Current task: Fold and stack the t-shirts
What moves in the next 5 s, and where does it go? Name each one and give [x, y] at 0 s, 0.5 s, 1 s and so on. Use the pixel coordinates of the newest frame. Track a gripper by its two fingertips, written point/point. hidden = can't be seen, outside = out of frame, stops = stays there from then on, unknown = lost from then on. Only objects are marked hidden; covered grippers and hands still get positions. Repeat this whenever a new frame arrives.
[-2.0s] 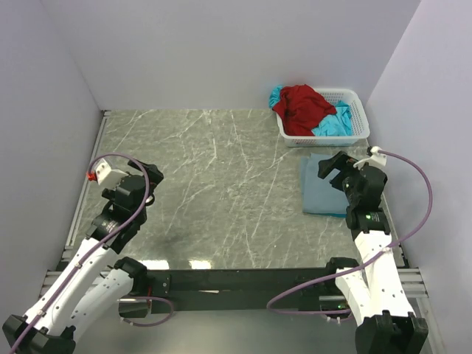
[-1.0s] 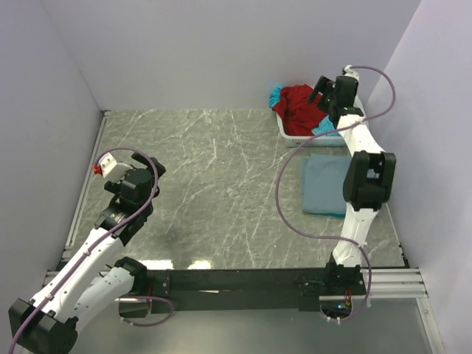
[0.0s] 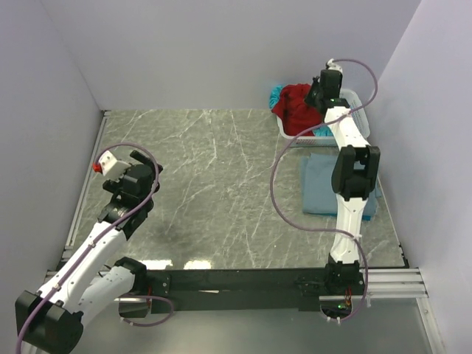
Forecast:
red t-shirt: [301, 109] [293, 80] [247, 121] [240, 179] [240, 179] [240, 179] [240, 179] [239, 179] [226, 183] [217, 184] [215, 184]
robot's left gripper: [131, 178]/[149, 159] [135, 179]/[153, 160] [134, 186]/[149, 166] [141, 196]/[157, 177] [169, 202]/[186, 188] [160, 191]/[178, 176] [171, 182]/[182, 175] [182, 175]/[182, 175] [160, 187]/[160, 187] [147, 192]/[147, 192] [147, 192]/[147, 192]
robot's right gripper: [305, 97]/[306, 97] [309, 47]/[311, 48] [245, 92]/[247, 91] [249, 159]/[270, 159] [262, 181]/[282, 182] [265, 190]/[285, 191] [270, 188]/[291, 190] [272, 188]/[293, 190] [272, 199]/[293, 201] [247, 218]/[266, 213] [241, 219]/[249, 216]

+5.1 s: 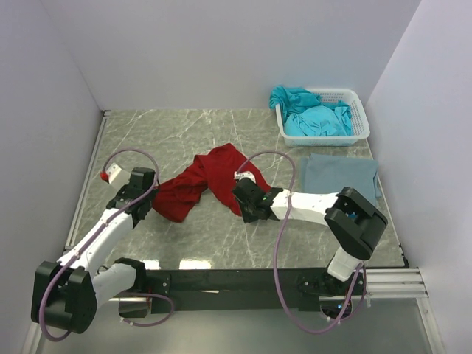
red t-shirt: [215, 184] [206, 177] [222, 174] [215, 181] [219, 194] [206, 195] [206, 195] [208, 192] [216, 193] [218, 200] [216, 197]
robot's left gripper: [146, 192]/[146, 192] [123, 161]/[123, 161] [50, 140]/[50, 140] [24, 128]/[24, 128] [96, 179]/[107, 157] [111, 162]/[125, 142] [142, 164]/[156, 148] [144, 174]/[158, 158] [170, 215]/[186, 199] [167, 189]/[186, 174] [184, 180]/[202, 168]
robot's right gripper: [247, 216]/[247, 216] [292, 152]/[292, 152] [357, 122]/[357, 122] [376, 83]/[376, 83] [261, 108]/[279, 104] [254, 138]/[276, 136] [253, 208]/[274, 207] [249, 178]/[268, 178] [245, 158]/[264, 156] [259, 176]/[280, 176] [251, 200]/[272, 198]

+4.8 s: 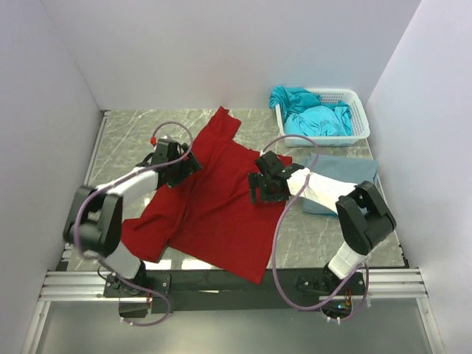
red t-shirt: [218, 200] [212, 190] [212, 175] stops
robot's left gripper: [183, 180]/[201, 167] [180, 167]/[196, 153] [179, 152]/[193, 139] [143, 165]/[157, 145] [132, 242]/[141, 218] [126, 236]/[131, 215] [128, 222]/[130, 215] [133, 220]/[133, 220] [131, 202]/[131, 202] [134, 198]/[134, 198] [134, 199]/[134, 199]
robot's right gripper: [253, 202]/[274, 201] [246, 180]/[266, 179] [247, 155]/[266, 153] [246, 153]/[268, 150] [265, 164]/[288, 167] [265, 163]/[287, 166] [267, 163]/[289, 165] [269, 162]/[291, 165] [255, 195]/[278, 192] [260, 224]/[280, 222] [262, 228]/[278, 226]

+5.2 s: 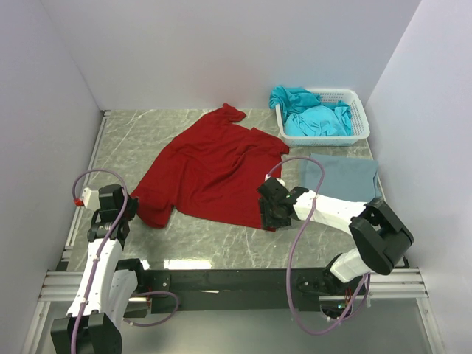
red t-shirt: [212, 176] [212, 176] [211, 168] [195, 152] [183, 176] [186, 198] [199, 196] [200, 193] [199, 195] [200, 201] [201, 205]
robot's left gripper: [133, 199]/[133, 199] [131, 200]/[131, 200] [125, 183]/[125, 183] [69, 112]/[69, 112] outside [48, 52]/[48, 52] [142, 119]/[142, 119] [146, 114]/[146, 114] [141, 128]/[141, 128] [133, 153]/[133, 153] [136, 179]/[136, 179]
robot's right gripper: [264, 227]/[276, 226] [270, 226]/[270, 226] [273, 195]/[273, 195] [315, 137]/[315, 137] [355, 137]/[355, 137] [322, 113]/[322, 113] [276, 140]/[276, 140] [274, 131]/[274, 131] [277, 141]/[277, 141] [280, 144]/[280, 144] [283, 151]/[283, 151]

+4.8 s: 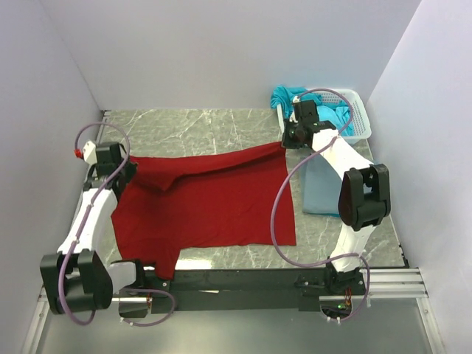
robot's left gripper: [132, 168]/[132, 168] [137, 200]/[141, 194] [141, 199]/[155, 179] [173, 204]/[192, 190] [166, 188]/[185, 174] [164, 187]/[181, 176] [168, 190]/[178, 184] [165, 196]/[175, 190] [167, 196]/[171, 193] [171, 195]/[173, 194] [177, 201]/[178, 201]
robot's right gripper: [282, 146]/[282, 146] [280, 161]/[290, 163] [261, 161]/[281, 160] [257, 182]/[277, 180] [261, 181]/[281, 180] [263, 181]/[283, 180] [263, 181]/[283, 180] [264, 181]/[284, 180] [266, 182]/[286, 181] stops

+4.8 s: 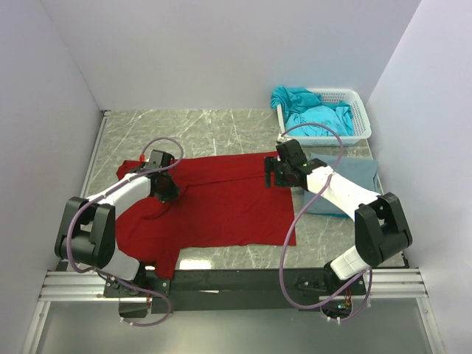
red t-shirt: [201, 206] [201, 206] [200, 206] [199, 206] [196, 202] [193, 190] [192, 186] stops
robot's left gripper: [175, 198]/[176, 197] [179, 205]/[180, 204] [159, 206]/[181, 192] [143, 185]/[158, 166] [139, 172]/[151, 154] [139, 158]/[150, 141] [134, 153]/[147, 136] [148, 187]/[164, 168] [141, 238]/[155, 216] [135, 240]/[143, 225] [139, 233]/[139, 233]
robot's right gripper: [266, 184]/[286, 183] [266, 185]/[286, 184] [267, 186]/[287, 185] [253, 168]/[272, 166] [252, 163]/[270, 163] [250, 154]/[267, 154] [249, 146]/[267, 145] [258, 155]/[277, 154] [265, 178]/[285, 179] [266, 178]/[287, 178] [268, 185]/[288, 185]

